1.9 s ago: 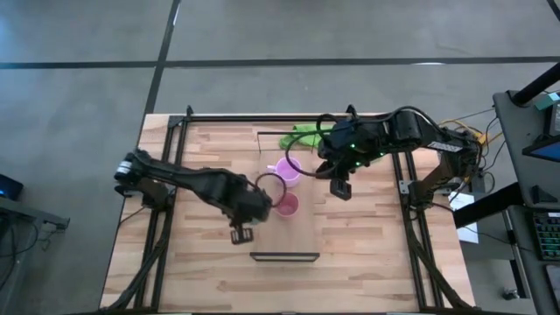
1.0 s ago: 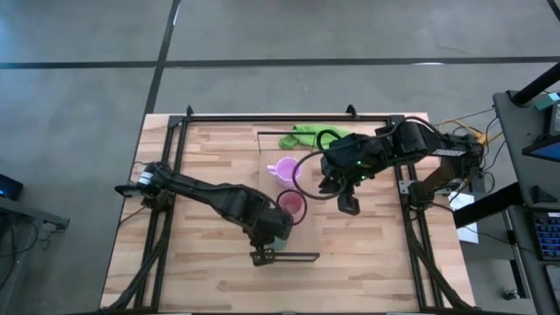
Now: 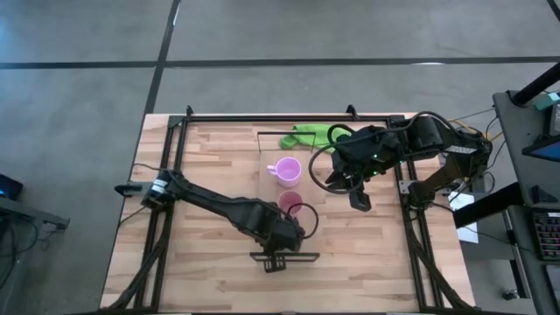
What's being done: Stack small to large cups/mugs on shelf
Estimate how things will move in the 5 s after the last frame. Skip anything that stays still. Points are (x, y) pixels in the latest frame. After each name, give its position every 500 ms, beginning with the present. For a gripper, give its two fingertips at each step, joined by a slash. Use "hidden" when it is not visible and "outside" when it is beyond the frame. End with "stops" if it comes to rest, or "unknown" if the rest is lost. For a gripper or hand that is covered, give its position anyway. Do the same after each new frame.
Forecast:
robot's left gripper: (279, 243)/(279, 243) (278, 243)/(278, 243) (281, 245)/(281, 246) (282, 246)/(282, 246) (287, 249)/(287, 250) (286, 247)/(286, 252) (285, 245)/(286, 250) (264, 233)/(265, 238) (238, 203)/(240, 208) (223, 182)/(224, 182) (206, 154)/(206, 154)
robot's right gripper: (327, 188)/(326, 184) (327, 188)/(326, 184) (327, 188)/(326, 184) (327, 188)/(326, 184) (328, 188)/(327, 184) (331, 188)/(331, 185) (332, 188)/(331, 185) (344, 184)/(343, 180) (346, 186)/(346, 184) (369, 173)/(369, 173) (392, 157)/(392, 157)

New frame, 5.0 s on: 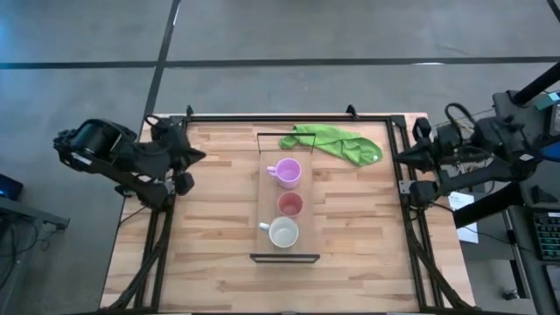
robot's left gripper: (206, 154)/(206, 154) (213, 180)/(213, 180) (210, 186)/(210, 186) (219, 199)/(219, 199) stops
robot's right gripper: (392, 157)/(392, 157) (375, 168)/(375, 168) (385, 163)/(385, 163) (382, 171)/(382, 171) (372, 177)/(372, 177) (366, 181)/(366, 181) (361, 183)/(361, 183) (360, 184)/(360, 184) (357, 187)/(357, 187) (357, 186)/(357, 186) (362, 183)/(362, 183)

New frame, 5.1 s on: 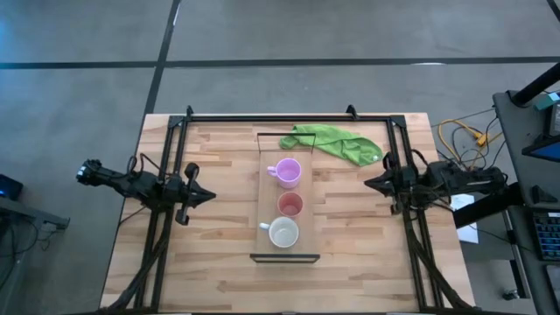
robot's right gripper: (364, 183)/(364, 183) (364, 189)/(364, 189) (358, 193)/(358, 193) stops

